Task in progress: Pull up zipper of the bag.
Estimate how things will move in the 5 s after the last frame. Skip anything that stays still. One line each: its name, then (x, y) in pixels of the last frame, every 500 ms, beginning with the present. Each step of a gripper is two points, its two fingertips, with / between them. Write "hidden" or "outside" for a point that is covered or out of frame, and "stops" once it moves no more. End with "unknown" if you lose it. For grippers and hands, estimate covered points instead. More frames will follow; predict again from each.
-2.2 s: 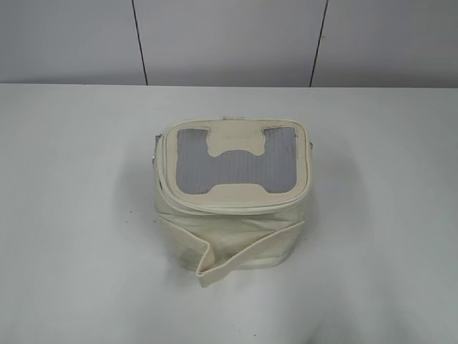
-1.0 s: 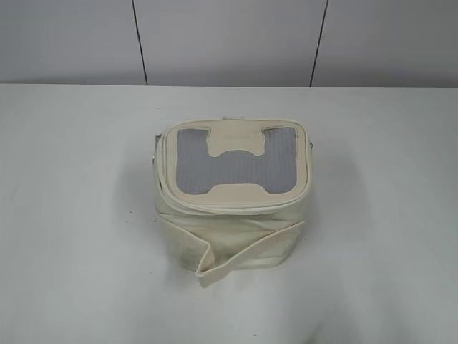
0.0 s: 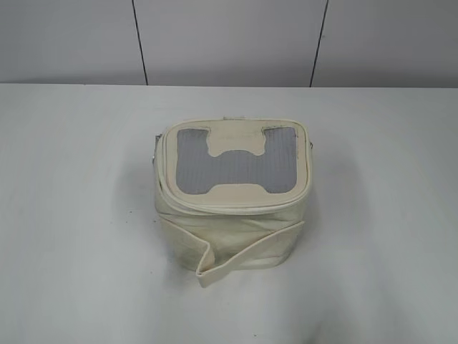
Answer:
cream fabric bag with mesh lid: (233, 193) (233, 193) (233, 193) (233, 193) (233, 193) (233, 193) (232, 193) (232, 193) (230, 193) (227, 187) (226, 184)
metal zipper pull with ring: (155, 150) (155, 150) (155, 150) (155, 150) (155, 150) (155, 150) (155, 150) (153, 151) (150, 151) (145, 144) (145, 142)
robot's left gripper: outside outside (18, 140)/(35, 142) (55, 137)/(74, 138) (110, 144)/(125, 150) (121, 142)/(135, 149) (120, 153)/(134, 160) (119, 155)/(132, 163) (125, 158)/(138, 165) (125, 149)/(140, 161) (115, 121)/(137, 141)
robot's right gripper: outside outside (449, 126)/outside (342, 67)/(359, 53) (222, 71)/(234, 55) (204, 95)/(216, 80) (202, 130)/(214, 116) (199, 137)/(210, 122) (204, 137)/(205, 135) (200, 126)/(202, 124) (201, 123)/(202, 122)

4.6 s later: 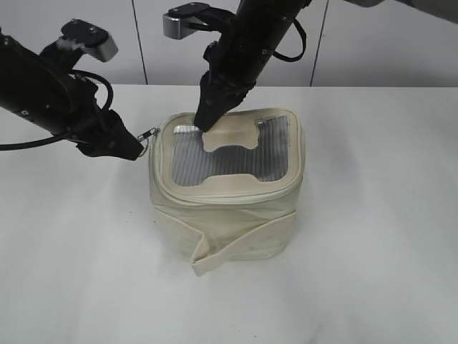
metal zipper pull with ring: (145, 142) (145, 142) (146, 138) (145, 139) (144, 148) (143, 162) (151, 182) (162, 205) (175, 218) (195, 208) (216, 198)
robot's left gripper: (123, 138)/(138, 151) (116, 126)/(138, 146) (136, 140)/(155, 159) (146, 153)/(146, 153) (138, 168)/(138, 168) (135, 186)/(135, 186) (148, 204)/(148, 204) (159, 245)/(159, 245) (165, 257)/(165, 257) (184, 242)/(184, 242) (219, 214)/(219, 214)

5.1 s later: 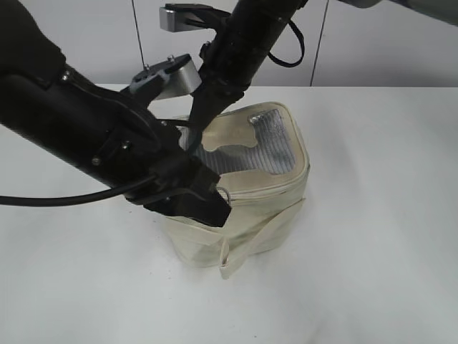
cream fabric bag with mesh lid: (232, 183) (234, 182) (237, 180) (237, 177) (233, 170) (225, 168) (226, 168) (228, 167) stops
metal zipper pull with ring: (220, 196) (253, 193) (274, 190) (252, 190) (205, 184) (184, 178) (209, 182) (242, 185) (239, 191) (237, 195) (235, 196)
metal zipper pull with ring: hidden hidden hidden hidden (306, 147) (298, 150) (299, 146) (303, 142) (302, 145) (304, 143) (305, 139)
robot's left gripper: (223, 217)/(223, 217) (272, 219)/(272, 219) (289, 202)/(289, 202) (266, 219)/(266, 219) (199, 200)/(199, 200) (174, 179)/(174, 179) (202, 202)/(202, 202) (262, 194)/(262, 194) (260, 205)/(261, 206) (216, 158)/(243, 173) (129, 81)/(156, 89)
robot's right gripper: (195, 123)/(196, 122) (195, 124)/(197, 123) (200, 123)/(201, 122) (201, 122)/(202, 120) (204, 103)/(206, 102) (204, 102)/(206, 101) (201, 102)/(202, 101) (203, 101)/(205, 101) (204, 102)/(206, 101) (186, 87)/(212, 81) (243, 47)/(274, 43)

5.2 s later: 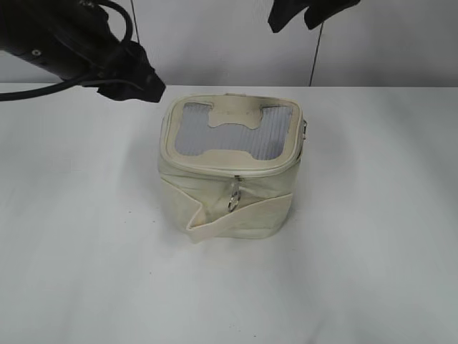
cream fabric bag with mesh lid: (230, 166) (230, 166) (230, 166) (231, 166) (230, 167) (230, 168) (228, 172) (226, 174) (224, 177) stops
metal zipper pull with ring: (235, 196) (235, 196) (235, 196) (235, 196) (235, 198) (237, 199) (239, 208) (240, 213) stops
robot's left gripper: (135, 80)/(160, 90) (171, 39)/(194, 52) (213, 66)/(230, 81) (242, 80)/(257, 94) (248, 104)/(261, 115) (253, 116)/(254, 117) (246, 123)/(248, 124) (247, 127)/(249, 128) (240, 122)/(242, 123) (244, 116)/(246, 117) (241, 118)/(242, 120)
robot's right gripper: (271, 30)/(302, 28) (311, 77)/(341, 75) (330, 119)/(361, 117) (336, 130)/(369, 128) (335, 130)/(368, 128) (336, 130)/(368, 128) (336, 130)/(368, 128) (334, 133)/(366, 131) (333, 172)/(363, 169) (311, 172)/(336, 165) (299, 163)/(320, 152)

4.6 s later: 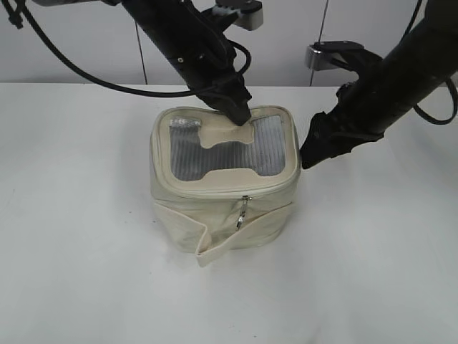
cream fabric bag with mesh lid: (225, 178) (223, 178) (220, 178) (220, 178) (220, 178) (225, 181) (229, 184) (230, 183) stops
metal zipper pull with ring: (243, 214) (241, 215) (239, 214) (239, 214) (239, 214) (235, 222) (231, 229) (231, 229) (232, 228) (233, 227) (238, 225)
metal zipper pull with ring: hidden hidden hidden hidden hidden hidden (308, 162) (308, 162) (309, 160) (310, 164) (313, 179)
robot's left gripper: (244, 116)/(246, 117) (239, 119)/(241, 120) (237, 119)/(239, 121) (237, 119)/(239, 121) (237, 120)/(238, 121) (246, 123)/(247, 125) (259, 129)/(260, 131) (260, 128)/(261, 130) (259, 128)/(260, 130) (261, 126)/(262, 128) (261, 123)/(263, 125)
robot's right gripper: (304, 164)/(327, 156) (294, 168)/(314, 158) (286, 153)/(293, 149) (301, 156)/(302, 156) (314, 157)/(315, 157) (354, 147)/(365, 147) (319, 160)/(331, 157) (302, 178)/(317, 170) (296, 167)/(305, 163) (312, 175)/(313, 175) (320, 191)/(320, 191)

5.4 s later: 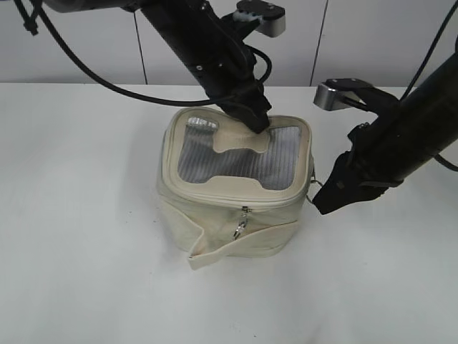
metal zipper pull with ring: (241, 224) (243, 222) (236, 220) (228, 217) (240, 219) stops
metal zipper pull with ring: (315, 189) (294, 211) (264, 216) (235, 217) (247, 219) (247, 221) stops
robot's left gripper: (263, 122)/(265, 123) (264, 121)/(266, 122) (264, 119)/(266, 120) (264, 119)/(266, 121) (264, 118)/(268, 119) (248, 63)/(262, 72) (144, 45)/(160, 53) (11, 1)/(33, 8) outside outside outside
robot's right gripper: (320, 209)/(320, 209) (306, 234)/(306, 233) (242, 251)/(242, 251) (224, 248)/(224, 247) (213, 259)/(237, 235) (260, 197)/(297, 178) (360, 158)/(401, 156) (457, 170)/outside outside outside outside

